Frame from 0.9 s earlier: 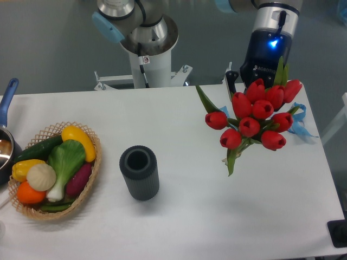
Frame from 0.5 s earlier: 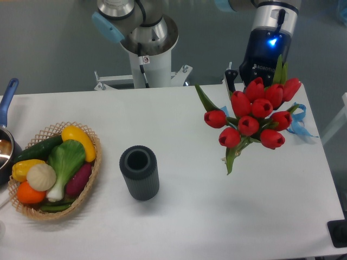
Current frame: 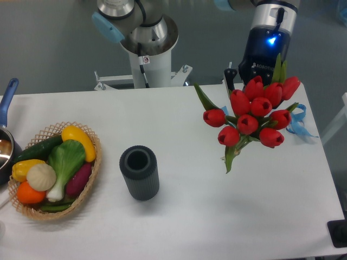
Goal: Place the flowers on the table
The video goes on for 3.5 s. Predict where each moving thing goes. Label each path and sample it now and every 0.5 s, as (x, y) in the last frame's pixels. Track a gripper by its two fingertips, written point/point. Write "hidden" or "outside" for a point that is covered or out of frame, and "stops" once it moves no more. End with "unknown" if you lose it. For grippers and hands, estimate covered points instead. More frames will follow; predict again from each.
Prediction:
red tulip bouquet: (253, 115) (252, 115) (249, 136) (245, 158) (237, 175) (229, 191) (234, 201) (242, 206)
gripper: (255, 128)/(238, 124) (254, 128)/(238, 124) (256, 132)/(242, 130) (260, 150)/(248, 148) (254, 162)/(245, 159) (243, 179)/(235, 175) (242, 183)/(228, 177) (263, 182)/(232, 171)

